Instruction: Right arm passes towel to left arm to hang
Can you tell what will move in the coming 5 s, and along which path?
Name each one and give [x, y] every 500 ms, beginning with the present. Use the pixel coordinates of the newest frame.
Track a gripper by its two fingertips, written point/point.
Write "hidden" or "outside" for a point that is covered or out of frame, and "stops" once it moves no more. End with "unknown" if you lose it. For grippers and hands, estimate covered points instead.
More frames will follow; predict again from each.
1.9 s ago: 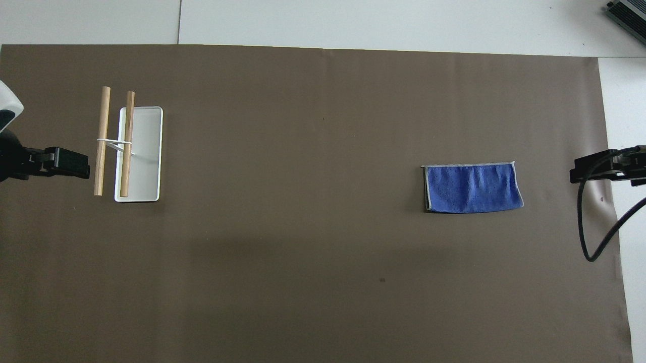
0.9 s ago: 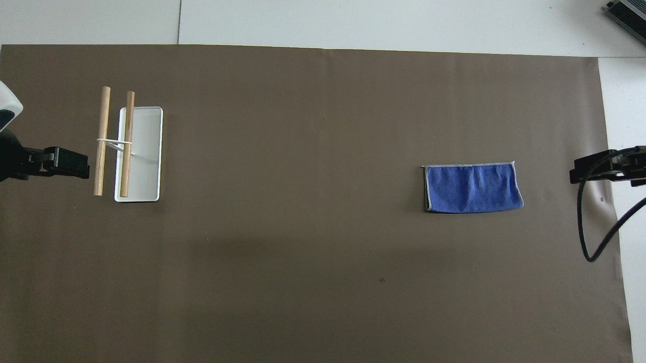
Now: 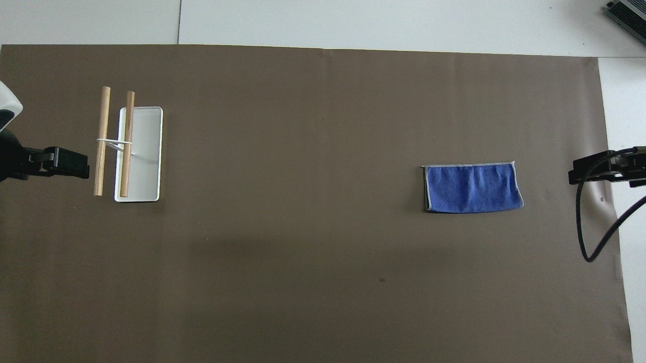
blue towel: [472, 188] [472, 188] [472, 188] [472, 188] [472, 188] [472, 188] [472, 188] [470, 187] [465, 175] [440, 162] [378, 158]
robot's left gripper: [85, 173]/[29, 175] [85, 173]/[29, 175] [85, 173]/[29, 175] [85, 173]/[29, 175] [85, 173]/[29, 175] [85, 173]/[29, 175] [85, 173]/[29, 175] [85, 173]/[29, 175] [85, 173]/[29, 175] [85, 172]/[29, 174] [98, 151]/[45, 155]
robot's right gripper: [631, 180]/[574, 178] [629, 182]/[572, 179] [627, 181]/[571, 178] [582, 168]/[534, 169] [521, 175]/[484, 179] [504, 180]/[470, 186] [497, 185]/[465, 190] [488, 185]/[471, 188] [475, 181]/[472, 181] [457, 161]/[453, 161] [389, 158]/[386, 158]

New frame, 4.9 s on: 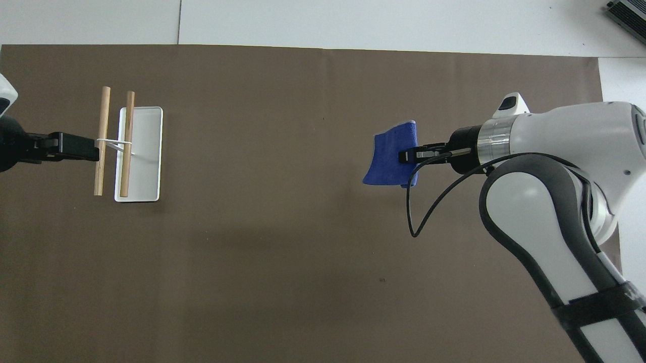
blue towel: [393, 157] [311, 163] [250, 164] [242, 155] [235, 153] [234, 152] [236, 151] [223, 154] [185, 155] [159, 152] [142, 149]
robot's left gripper: [93, 159]/[39, 162] [131, 126]/[90, 146] [170, 117]/[148, 158] [192, 123]/[184, 172] [200, 124]/[197, 176] [212, 123]/[212, 168] [217, 144]/[217, 147] [215, 144]/[215, 146] [184, 135]/[184, 137] [148, 116]/[147, 117] [133, 120]/[132, 121]
robot's right gripper: [401, 157]/[399, 157] [317, 150]/[315, 149] [250, 162]/[248, 159] [249, 147]/[249, 144] [243, 143]/[243, 139] [241, 144]/[241, 140] [241, 144]/[241, 140] [260, 143]/[257, 127] [309, 139]/[281, 119] [377, 119]/[341, 116] [433, 118]/[395, 121]

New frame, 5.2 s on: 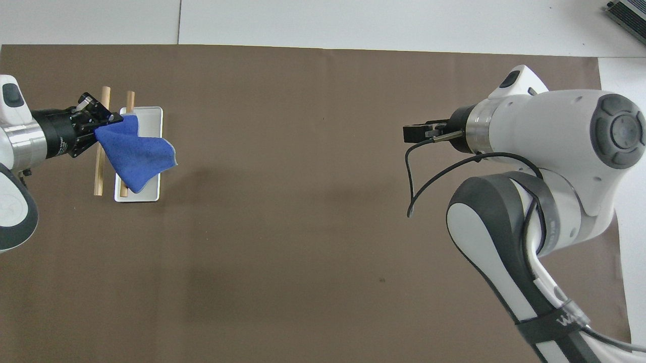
blue towel: [135, 151] [127, 149] [110, 145] [103, 147] [125, 150] stops
robot's left gripper: [121, 119]/[120, 120] [100, 115]/[99, 116] [72, 116]/[72, 118] [54, 118]/[54, 120] [51, 106]/[46, 136] [48, 94]/[37, 130] [76, 93]/[40, 109] [122, 125]/[77, 123] [105, 151]/[55, 144] [90, 153]/[34, 143] [99, 163]/[45, 153]
robot's right gripper: [449, 124]/[408, 130] [539, 136]/[488, 135] [636, 167]/[578, 159] [629, 177]/[572, 170] [632, 176]/[575, 169] [627, 176]/[570, 169] [626, 181]/[568, 174] stops

